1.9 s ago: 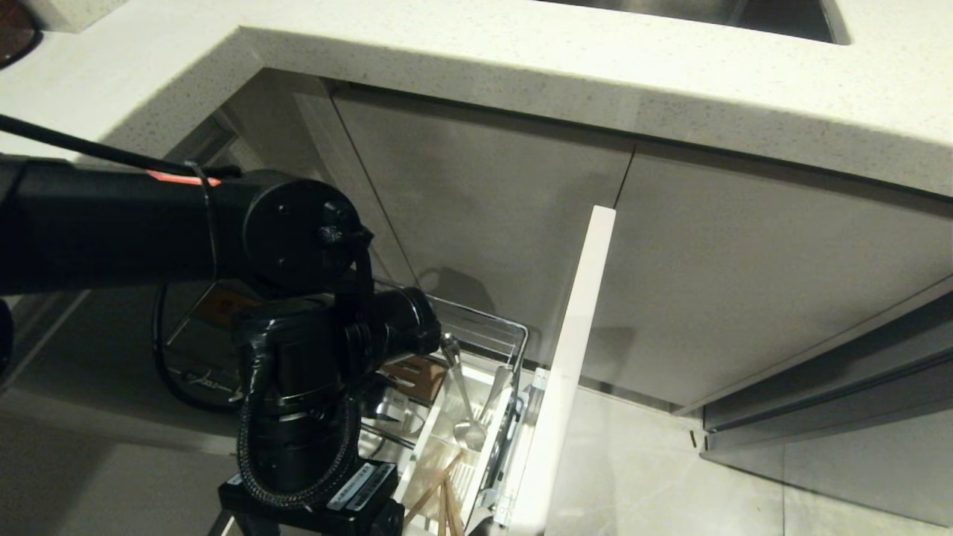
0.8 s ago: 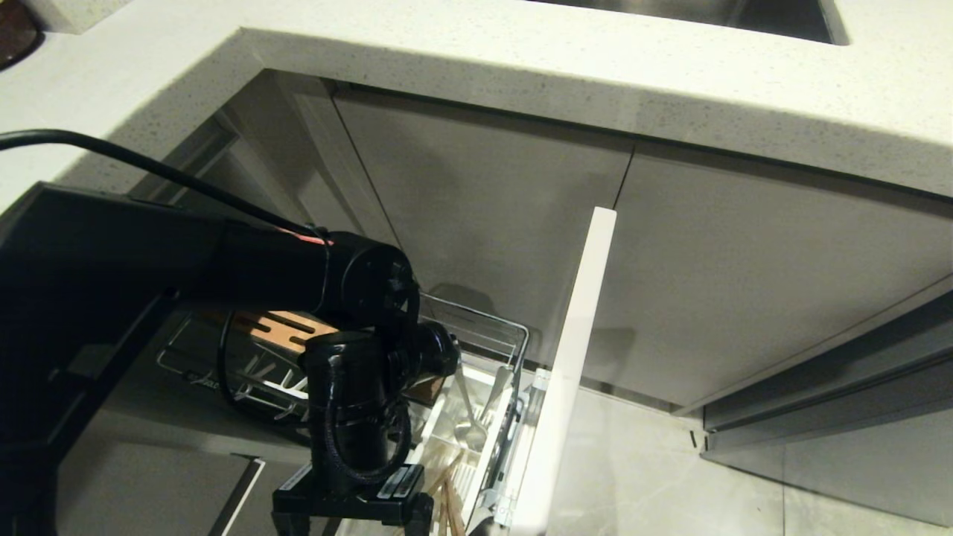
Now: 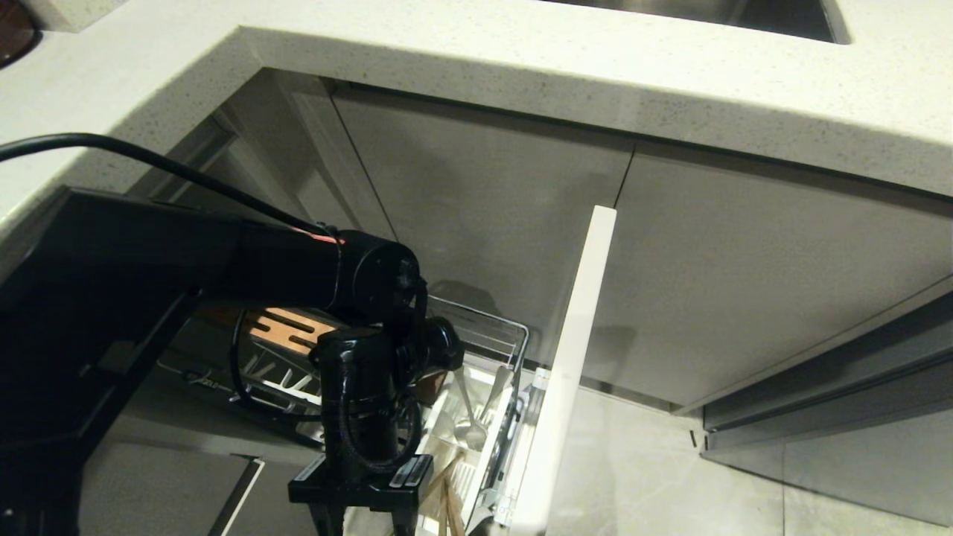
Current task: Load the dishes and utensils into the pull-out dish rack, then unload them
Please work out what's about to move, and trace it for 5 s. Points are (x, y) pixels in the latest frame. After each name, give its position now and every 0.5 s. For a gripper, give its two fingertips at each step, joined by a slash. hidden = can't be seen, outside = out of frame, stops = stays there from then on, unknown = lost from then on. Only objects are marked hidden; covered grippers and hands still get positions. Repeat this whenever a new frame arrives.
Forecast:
wooden chopstick: (420, 502) (406, 503) (386, 511) (337, 522) (288, 507) (166, 333) (37, 134) hidden hidden hidden hidden

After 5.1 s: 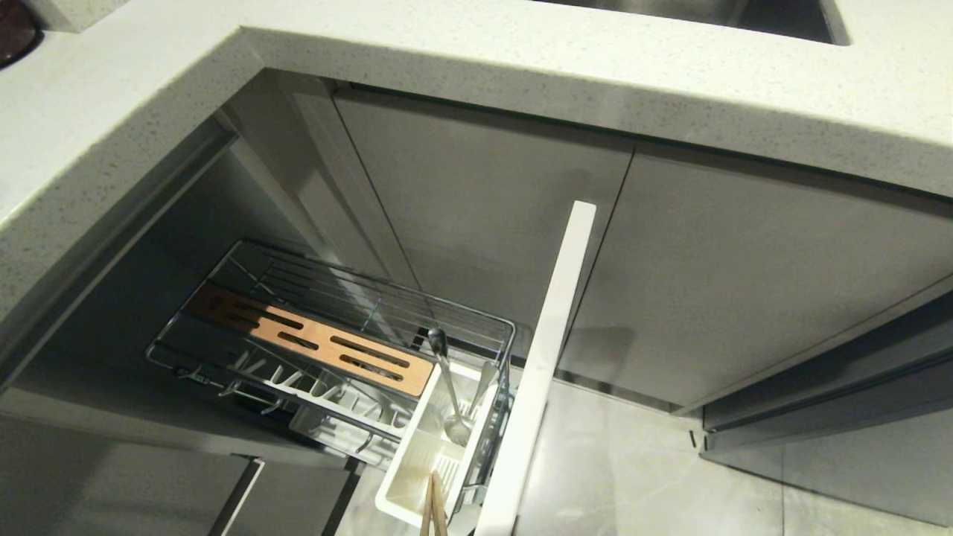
robot's left gripper: outside outside outside outside outside outside outside outside outside (180, 77)/(182, 76) (341, 251)/(343, 251)

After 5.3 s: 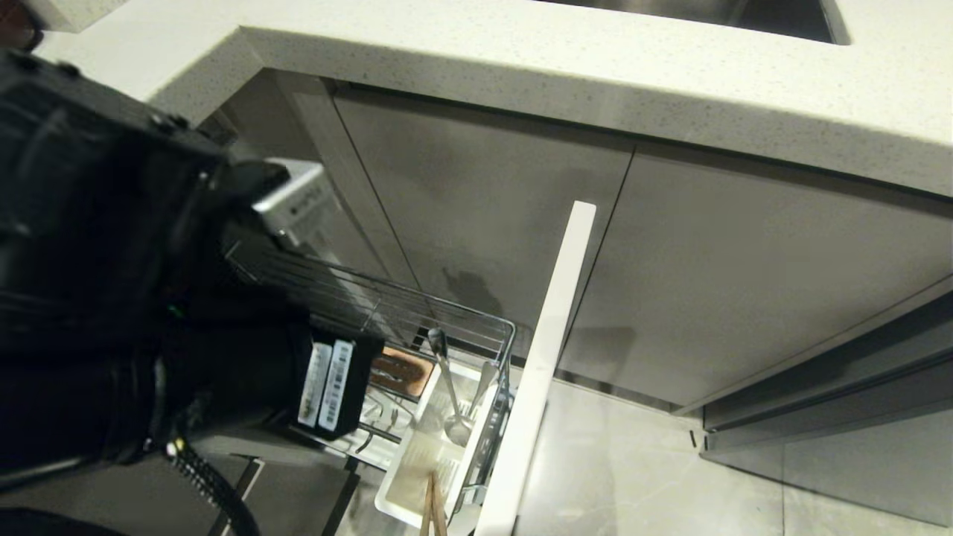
metal fork: (450, 386) (450, 386) (450, 386) (450, 386) (450, 386) (450, 386) (450, 386) (450, 386) (450, 384) (442, 376) (435, 368)
robot's left gripper: (372, 344)/(374, 345) (373, 377)/(375, 378) (390, 377)/(391, 379) (413, 344)/(417, 352) (414, 323)/(439, 369) (428, 329)/(459, 386) (435, 327)/(469, 385) (441, 330)/(472, 384) (452, 349)/(458, 359) (453, 349)/(456, 353) (437, 339)/(439, 341)

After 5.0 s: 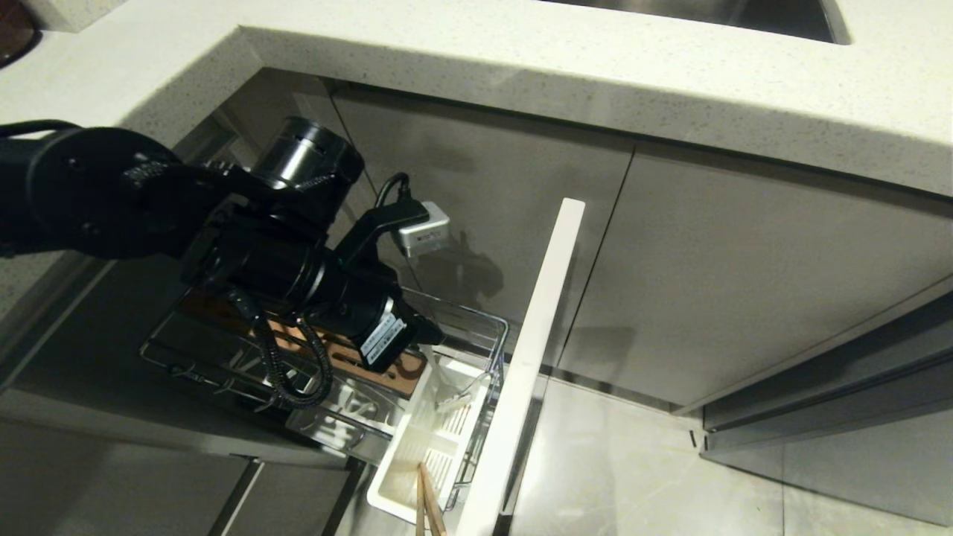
metal fork: (435, 368) (411, 352) (373, 321) (272, 253) (128, 144) (30, 70) hidden hidden hidden hidden hidden
robot's left gripper: (437, 339)/(439, 341) (410, 319)/(412, 321) (378, 280)/(380, 283) (245, 203)/(246, 205) outside outside outside outside outside outside outside

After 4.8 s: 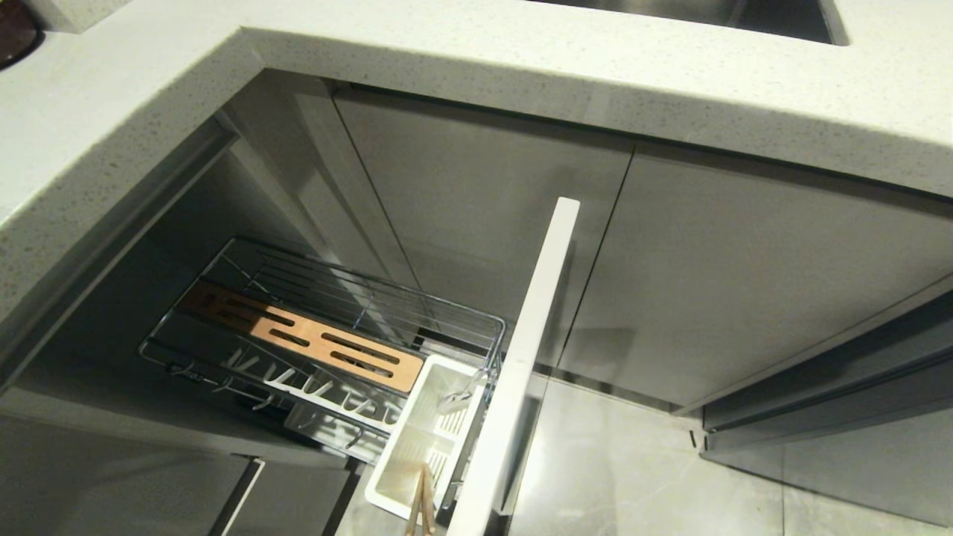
robot's left gripper: outside outside outside outside outside outside outside outside (443, 142)/(445, 140) (564, 333)/(567, 333) (567, 409)/(570, 409)

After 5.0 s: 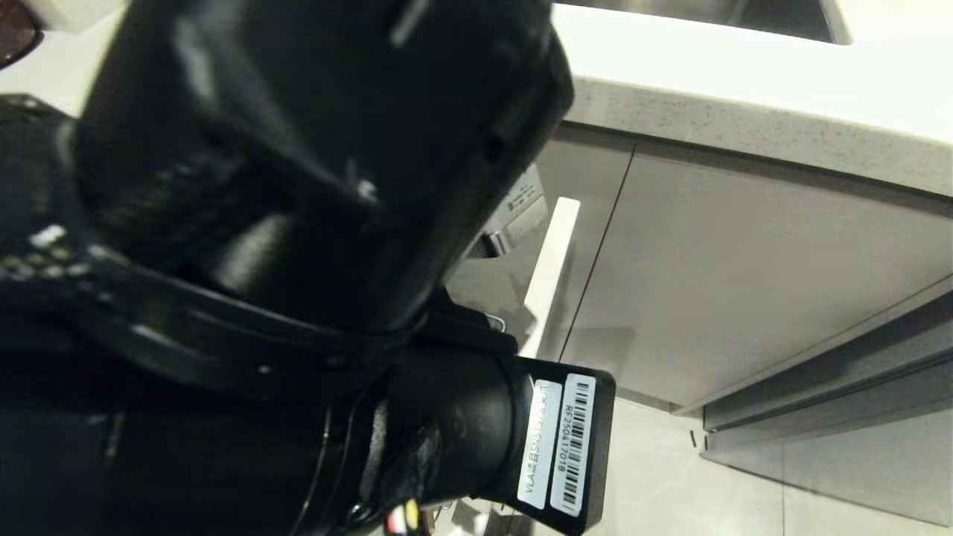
pull-out dish rack drawer: (390, 375) (389, 375) (366, 371) (313, 356) (256, 337) (222, 322) (209, 316) stops
robot's left gripper: (567, 409)/(570, 409) (522, 409)/(524, 409) (443, 376)/(445, 377) (370, 340)/(372, 341) (295, 289)/(297, 289) (260, 259)/(262, 260) (250, 242)/(253, 243) (54, 83)/(57, 83) outside stops

